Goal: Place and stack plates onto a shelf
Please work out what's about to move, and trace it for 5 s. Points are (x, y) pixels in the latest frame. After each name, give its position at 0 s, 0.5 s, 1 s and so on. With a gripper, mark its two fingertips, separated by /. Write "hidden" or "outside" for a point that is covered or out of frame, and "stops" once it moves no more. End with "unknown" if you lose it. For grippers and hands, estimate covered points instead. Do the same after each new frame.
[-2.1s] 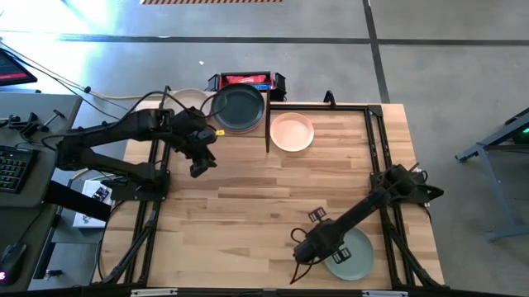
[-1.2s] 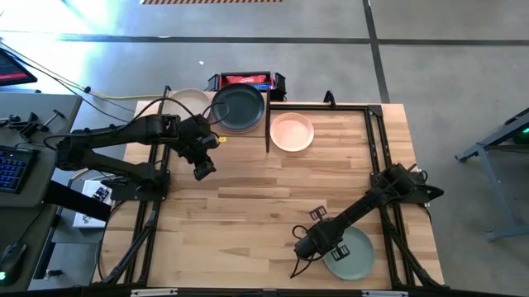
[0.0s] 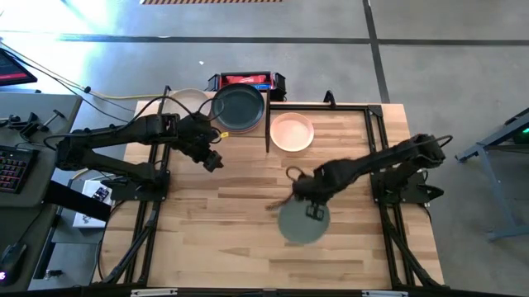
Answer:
light green plate: (303, 219) (290, 203) (282, 192) (279, 189) (273, 187) (265, 183) (257, 178) (246, 148) (229, 118) (210, 106) (193, 101)
robot's left gripper: (219, 164)/(222, 166) (238, 168)/(241, 172) (253, 176)/(256, 180) (257, 177)/(260, 180) (258, 177)/(258, 177) (257, 176)/(257, 177) (243, 165)/(244, 165) (227, 138)/(228, 139) (208, 114)/(209, 114) (188, 110)/(188, 110) (171, 111)/(172, 111)
robot's right gripper: (316, 198)/(316, 198) (308, 185)/(308, 185) (303, 178)/(303, 178) (301, 177)/(301, 177) (298, 177)/(298, 177) (296, 181)/(297, 180) (291, 181)/(297, 179) (291, 172)/(296, 168) (292, 166)/(295, 161) (294, 159)/(296, 153) (295, 158)/(296, 151)

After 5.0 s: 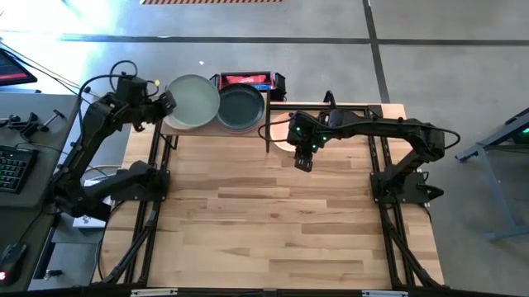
light green plate: (193, 101) (180, 99) (185, 101) (186, 104) (187, 106) stops
robot's left gripper: (171, 111)/(172, 111) (160, 111)/(161, 111) (165, 112)/(165, 112) (166, 113)/(168, 112) (165, 127)/(170, 125) (166, 128)/(170, 126) (163, 127)/(168, 125) (165, 128)/(170, 126) (168, 129)/(172, 129) (179, 125)/(182, 126) (197, 116)/(199, 117)
robot's right gripper: (295, 158)/(296, 151) (297, 156)/(299, 150) (298, 156)/(299, 150) (298, 156)/(299, 150) (298, 156)/(299, 150) (296, 155)/(298, 149) (296, 155)/(298, 149) (296, 152)/(299, 146) (296, 146)/(298, 139) (295, 146)/(295, 139) (298, 152)/(297, 146)

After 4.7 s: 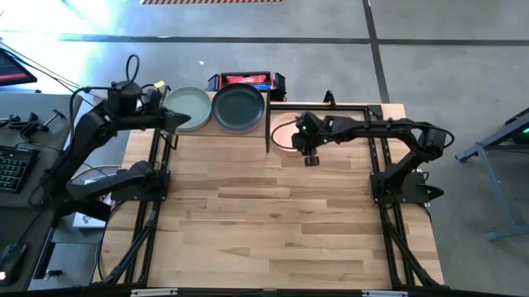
light pink plate: (292, 132) (292, 132) (292, 132) (295, 133) (306, 139) (306, 157) (287, 179) (270, 196) stops
robot's left gripper: (188, 117)/(190, 118) (202, 118)/(205, 119) (217, 126)/(220, 128) (232, 136)/(234, 138) (235, 151)/(237, 153) (236, 159)/(236, 163) (236, 164)/(235, 169) (231, 180)/(227, 185) (236, 178)/(233, 183) (243, 187)/(239, 192) (246, 192)/(242, 196)
robot's right gripper: (297, 150)/(296, 143) (299, 153)/(297, 147) (300, 154)/(299, 148) (301, 153)/(301, 152) (307, 159)/(307, 159) (306, 175)/(306, 175) (292, 205)/(292, 205) (286, 210)/(286, 210) (284, 206)/(284, 206) stops

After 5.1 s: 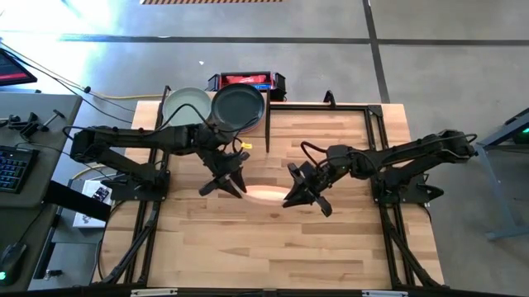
light pink plate: (267, 195) (264, 193) (264, 192) (267, 187) (267, 178) (257, 152) (241, 127) (203, 104) (184, 101) (185, 101) (188, 105)
robot's left gripper: (245, 193)/(241, 198) (247, 194)/(245, 196) (246, 197)/(245, 197) (248, 195)/(247, 195) (250, 188)/(250, 188) (251, 168)/(250, 169) (232, 143)/(231, 144) (200, 121)/(200, 121) (184, 121)/(185, 122) stops
robot's right gripper: (282, 204)/(282, 204) (280, 199)/(280, 199) (279, 198)/(279, 198) (278, 196)/(276, 192) (276, 184)/(274, 180) (286, 159)/(284, 153) (295, 139)/(295, 134) (297, 132)/(298, 127) (297, 131)/(298, 126) (297, 127)/(299, 123) (296, 132)/(298, 128)

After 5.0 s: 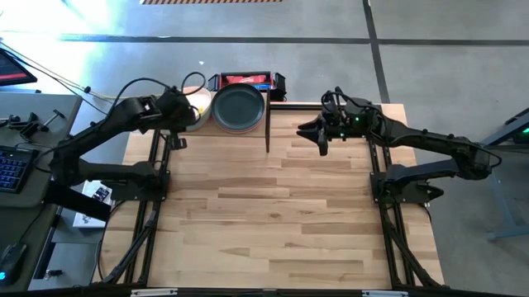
robot's left gripper: (187, 122)/(187, 122) (188, 121)/(189, 122) (189, 120)/(190, 124) (189, 121)/(191, 128) (191, 117)/(193, 124) (194, 124)/(196, 130) (191, 119)/(194, 125) (194, 123)/(197, 129) (213, 116)/(215, 122) (228, 130)/(227, 136) (229, 155)/(227, 162)
robot's right gripper: (296, 132)/(298, 128) (297, 137)/(298, 133) (297, 137)/(298, 133) (298, 139)/(299, 135) (298, 139)/(299, 135) (298, 140)/(299, 136) (298, 141)/(299, 137) (298, 141)/(299, 137) (300, 141)/(302, 137) (303, 129)/(306, 125) (310, 139)/(312, 136)

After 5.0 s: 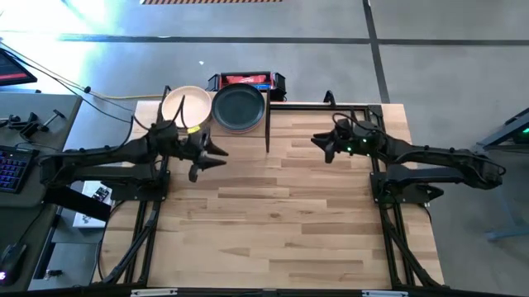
robot's left gripper: (229, 155)/(227, 162) (220, 167)/(218, 173) (217, 170)/(216, 177) (217, 170)/(215, 177) (218, 173)/(216, 178) (218, 170)/(217, 175) (217, 171)/(216, 176) (212, 169)/(209, 175) (209, 170)/(207, 176) stops
robot's right gripper: (310, 139)/(312, 136) (315, 145)/(317, 142) (315, 155)/(317, 152) (317, 167)/(319, 163) (318, 171)/(320, 166) (319, 172)/(320, 167) (321, 170)/(323, 166) (331, 160)/(332, 156) (338, 159)/(338, 154) (332, 167)/(331, 162) (331, 167)/(331, 162)

